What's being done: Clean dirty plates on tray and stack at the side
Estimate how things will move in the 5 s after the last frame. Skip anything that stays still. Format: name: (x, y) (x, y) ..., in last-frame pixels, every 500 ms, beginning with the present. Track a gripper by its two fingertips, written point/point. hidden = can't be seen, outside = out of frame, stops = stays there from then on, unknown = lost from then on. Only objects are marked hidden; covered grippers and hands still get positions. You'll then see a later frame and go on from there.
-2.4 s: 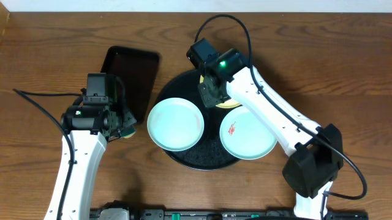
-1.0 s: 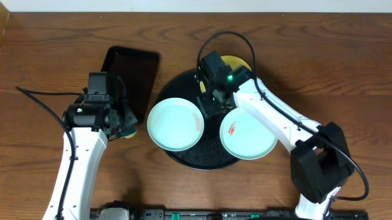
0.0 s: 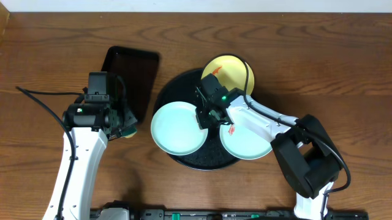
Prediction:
pale green plate: (179, 128) (199, 103) (209, 88) (205, 86) (194, 93) (227, 70) (285, 50) (304, 61) (300, 75) stops
robot's right gripper: (206, 121)/(206, 121) (220, 87)/(220, 87) (214, 73)/(214, 73) (216, 70)/(216, 70) (204, 82)/(204, 82) (247, 62)/(247, 62) (327, 55)/(327, 55) (324, 75)/(330, 79) (271, 70)/(286, 77) (237, 91)/(253, 94) (242, 94)/(254, 97)

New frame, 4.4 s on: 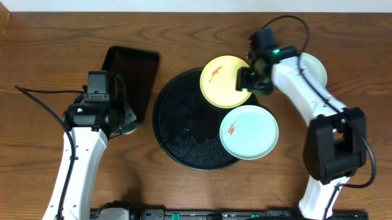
yellow plate: (227, 81) (227, 81) (224, 82) (221, 83) (203, 95) (189, 114) (189, 117) (190, 118) (192, 119) stops
green and yellow sponge: (127, 124) (127, 124) (127, 124) (127, 124) (130, 121) (143, 112) (174, 109) (184, 115) (187, 117) (191, 118) (192, 118)
robot's left gripper: (119, 118)/(121, 116) (119, 118)/(121, 116) (119, 118)/(121, 116) (119, 118)/(121, 116) (121, 116)/(123, 115) (139, 108)/(141, 107) (171, 102)/(173, 101) (182, 114)/(184, 113) (183, 115)/(185, 114) (190, 116)/(192, 115) (186, 117)/(196, 114)
robot's right gripper: (238, 87)/(254, 89) (241, 94)/(255, 97) (244, 93)/(251, 95) (245, 95)/(249, 97) (229, 98)/(229, 98) (215, 112)/(215, 112) (215, 113)/(215, 113) (216, 115)/(216, 115) (219, 114)/(219, 114) stops

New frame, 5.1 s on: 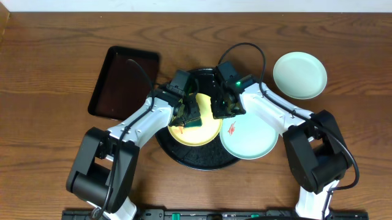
green and yellow sponge: (192, 118) (193, 117) (192, 118) (191, 118) (192, 118) (196, 119) (198, 122) (193, 124) (186, 126) (179, 128) (174, 123)
robot's left gripper: (186, 117)/(196, 115) (187, 116)/(194, 114) (186, 117)/(195, 114) (182, 116)/(194, 114) (184, 115)/(191, 114) (197, 116)/(199, 116) (186, 126)/(197, 122) (187, 125)/(194, 122) (188, 125)/(189, 124) (177, 128)/(179, 128) (159, 122)/(161, 122)

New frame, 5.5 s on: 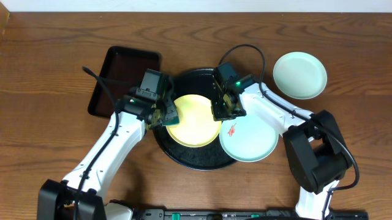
yellow plate: (194, 121) (194, 120) (195, 119) (193, 120) (189, 120) (189, 120) (183, 121) stops
green and yellow sponge: (170, 115) (184, 118) (190, 121) (185, 118) (175, 113) (187, 121) (170, 125) (149, 117) (129, 116) (141, 116) (147, 118)
robot's left gripper: (165, 112)/(167, 111) (187, 115)/(189, 114) (190, 120)/(192, 120) (173, 123)/(175, 122) (169, 109)/(171, 108) (190, 121)/(192, 120) (167, 124)/(169, 124) (138, 113)/(140, 112) (118, 111)/(120, 110) (134, 112)/(136, 111) (142, 116)/(144, 115)
robot's right gripper: (221, 116)/(221, 116) (223, 114)/(223, 114) (221, 111)/(221, 111) (222, 111)/(222, 111) (222, 111)/(222, 111) (221, 111)/(221, 111) (221, 111)/(221, 111) (222, 111)/(222, 111) (213, 99)/(216, 98) (199, 111)/(207, 108) (205, 115)/(207, 114)

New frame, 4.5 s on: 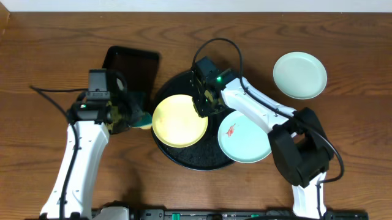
yellow plate: (180, 121) (180, 121) (181, 121) (181, 121) (181, 120) (182, 119) (181, 119) (187, 120) (194, 109) (200, 98) (214, 87)
green and yellow sponge: (141, 116) (147, 119) (162, 116) (166, 114) (176, 119) (178, 125) (161, 125) (127, 115) (128, 110) (128, 105) (129, 107)
robot's left gripper: (135, 112)/(137, 111) (143, 116)/(145, 115) (159, 114)/(161, 113) (164, 113)/(166, 112) (181, 123)/(183, 123) (172, 123)/(174, 123) (152, 120)/(154, 120) (116, 112)/(118, 111) (113, 108)/(115, 107) (117, 98)/(119, 96) (119, 100)/(121, 99)
robot's right gripper: (199, 112)/(207, 109) (205, 115)/(207, 114) (207, 115)/(207, 115) (206, 115)/(206, 115) (209, 115)/(209, 115) (209, 116)/(209, 116) (209, 117)/(209, 117) (213, 110)/(213, 110) (219, 84)/(219, 84) (208, 83)/(208, 83) (227, 80)/(227, 80)

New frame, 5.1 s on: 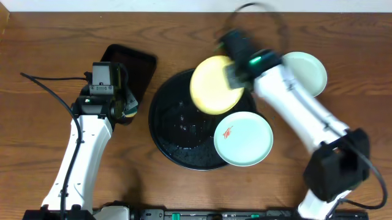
yellow plate: (217, 85) (301, 68) (311, 68) (303, 73) (300, 75) stops
pale green plate with red smear: (243, 139) (243, 139) (243, 139) (243, 139) (243, 139) (243, 139) (241, 137) (231, 131) (221, 124) (211, 125) (201, 131)
green and yellow sponge: (129, 107) (129, 107) (129, 108) (129, 108) (130, 108) (131, 108) (132, 108) (133, 108) (135, 109) (139, 110) (145, 112)
robot's left gripper: (119, 101)/(121, 100) (119, 102)/(121, 101) (119, 102)/(121, 101) (119, 102)/(121, 101) (121, 101)/(123, 100) (123, 101)/(124, 100) (123, 102)/(125, 101) (123, 102)/(125, 101) (124, 103)/(126, 102) (132, 104)/(134, 103) (141, 108)/(142, 107)
robot's right gripper: (241, 76)/(241, 76) (337, 73)/(337, 73) (335, 75)/(335, 75) (314, 76)/(321, 82) (273, 95)/(302, 105) (259, 138)/(285, 144) (256, 155)/(270, 159) (260, 153)/(263, 155) (253, 132)/(253, 132) (234, 124)/(234, 124) (227, 125)/(227, 125)

